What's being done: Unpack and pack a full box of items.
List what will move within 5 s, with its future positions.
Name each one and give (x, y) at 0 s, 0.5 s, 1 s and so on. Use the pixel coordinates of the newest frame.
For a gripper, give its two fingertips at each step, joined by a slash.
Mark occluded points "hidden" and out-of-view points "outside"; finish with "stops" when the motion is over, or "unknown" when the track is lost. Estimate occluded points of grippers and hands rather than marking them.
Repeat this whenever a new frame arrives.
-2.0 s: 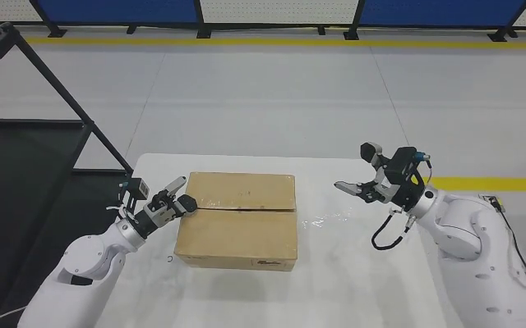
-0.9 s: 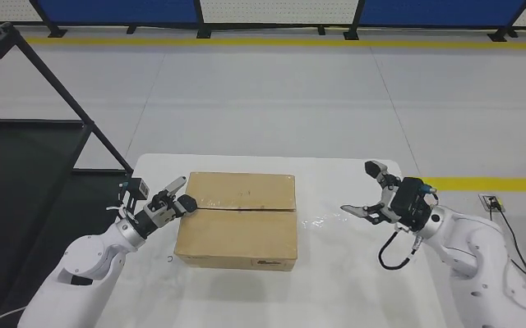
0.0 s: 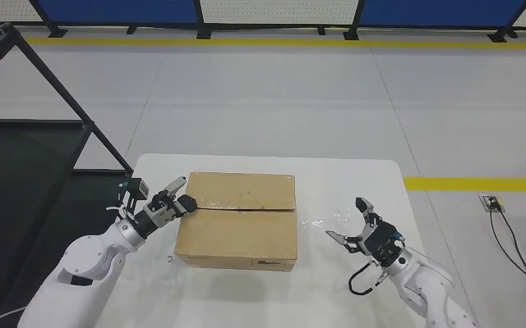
robot's right gripper: (324, 236)/(359, 198) (309, 258)/(346, 223) (300, 252)/(339, 224) (294, 240)/(332, 216) (298, 229)/(338, 210) (292, 233)/(331, 211) (300, 220)/(342, 205) (306, 224)/(348, 209) (294, 232)/(331, 209) (289, 229)/(326, 207) (309, 213)/(355, 203)

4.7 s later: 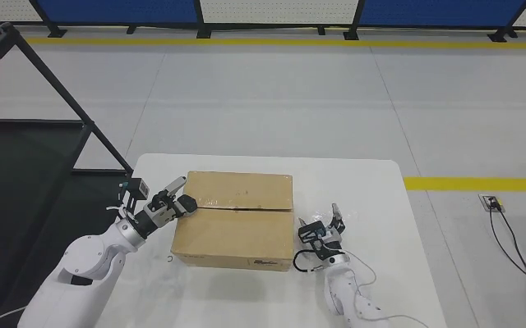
clear tape strip: (321, 219) (319, 216) (316, 212) (312, 206) (304, 201) (294, 198) (285, 197) (275, 194) (266, 192) (255, 193) (247, 196)
robot's left gripper: (193, 202)/(182, 177) (193, 202)/(182, 177) (193, 202)/(182, 177) (193, 202)/(182, 177) (193, 202)/(182, 177) (193, 202)/(182, 177) (193, 202)/(182, 177) (193, 202)/(182, 177) (193, 202)/(182, 177) (183, 202)/(169, 176) (176, 205)/(160, 180)
robot's right gripper: (296, 221)/(337, 204) (317, 209)/(364, 201) (322, 200)/(374, 195) (319, 189)/(377, 184) (304, 181)/(362, 171) (286, 181)/(338, 167) (270, 183)/(319, 168) (257, 178)/(299, 163) (245, 174)/(279, 155) (229, 180)/(257, 152) (221, 186)/(241, 159)

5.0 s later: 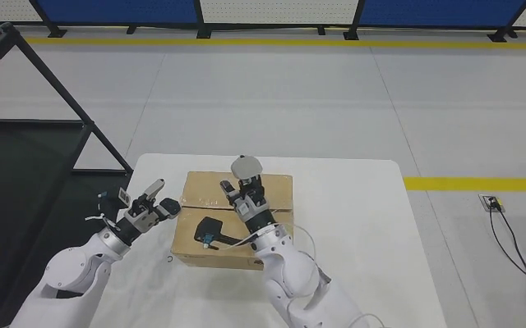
clear tape strip: (247, 196) (241, 199) (235, 202) (231, 203) stops
robot's left gripper: (176, 204)/(160, 179) (176, 207)/(160, 183) (171, 208)/(153, 184) (159, 211)/(136, 188) (154, 215)/(129, 192) (149, 215)/(123, 192) (143, 218)/(119, 193) (141, 214)/(116, 189) (124, 191)/(95, 172) stops
robot's right gripper: (222, 186)/(242, 158) (213, 187)/(225, 159) (204, 192)/(210, 164) (192, 196)/(192, 169) (187, 193)/(187, 164) (180, 184)/(197, 147) (245, 176)/(293, 129) (232, 183)/(283, 135) (240, 163)/(256, 146) (238, 151)/(245, 153) (253, 110)/(234, 166)

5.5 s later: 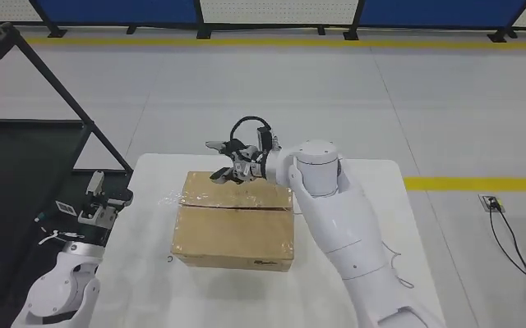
robot's right gripper: (208, 138)/(216, 178) (197, 188)/(197, 189) (194, 191)/(194, 191) (198, 205)/(199, 205) (208, 211)/(208, 211) (232, 212)/(232, 212) (260, 209)/(260, 210) (293, 210)/(293, 210) (286, 203)/(286, 203) (271, 204)/(271, 204) (247, 199)/(247, 199)

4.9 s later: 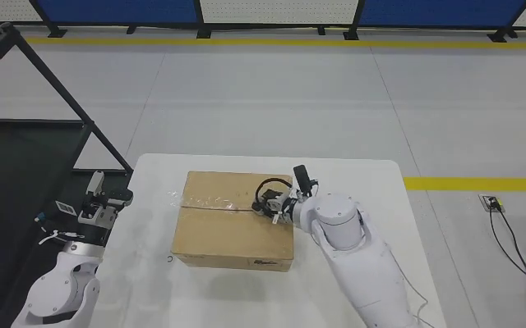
robot's left gripper: (125, 191)/(97, 172) (129, 193)/(102, 175) (145, 201)/(112, 187) (169, 192)/(169, 192) (175, 185)/(175, 184) (170, 190)/(170, 190) (158, 184)/(158, 184) (173, 198)/(173, 197) (178, 202)/(178, 202) (148, 192)/(148, 191) (128, 196)/(128, 195)
robot's right gripper: (254, 198)/(254, 199) (228, 200)/(229, 200) (229, 201)/(229, 201) (227, 198)/(228, 198) (233, 198)/(233, 199) (234, 196)/(234, 197) (234, 196)/(234, 196) (233, 197)/(233, 197) (232, 200)/(233, 200) (219, 201)/(219, 201) (195, 202)/(195, 202)

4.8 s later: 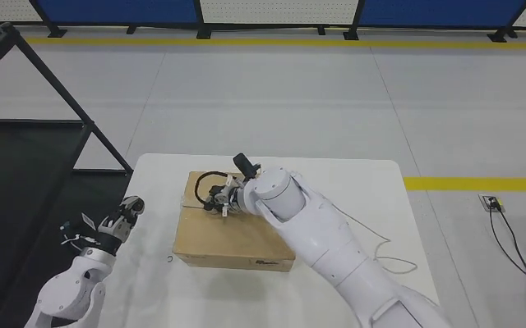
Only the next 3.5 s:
robot's left gripper: (137, 196)/(136, 195) (123, 196)/(122, 195) (130, 210)/(107, 187) stops
robot's right gripper: (205, 199)/(206, 200) (183, 204)/(184, 204) (187, 206)/(188, 206) (196, 204)/(196, 205) (203, 206)/(203, 206) (235, 211)/(235, 211) (272, 216)/(272, 216) (305, 212)/(305, 212)

